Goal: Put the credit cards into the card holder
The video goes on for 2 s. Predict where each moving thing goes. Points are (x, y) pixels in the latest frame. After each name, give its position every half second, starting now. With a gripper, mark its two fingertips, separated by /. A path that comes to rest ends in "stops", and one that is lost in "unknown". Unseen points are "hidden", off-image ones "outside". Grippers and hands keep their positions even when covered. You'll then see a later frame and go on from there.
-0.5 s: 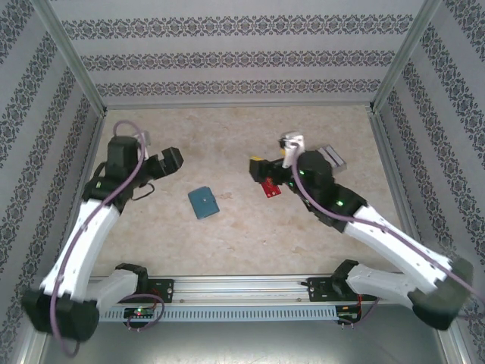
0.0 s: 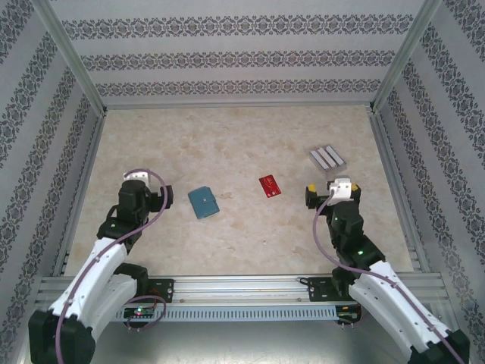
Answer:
robot's left gripper: (137, 190)/(166, 188) (138, 185)/(165, 183) (139, 177)/(165, 175) (139, 175)/(164, 173) (141, 172)/(167, 171)
robot's right gripper: (314, 184)/(344, 183) (326, 188)/(353, 190) (324, 170)/(350, 173) (317, 163)/(343, 166) (314, 165)/(340, 166)

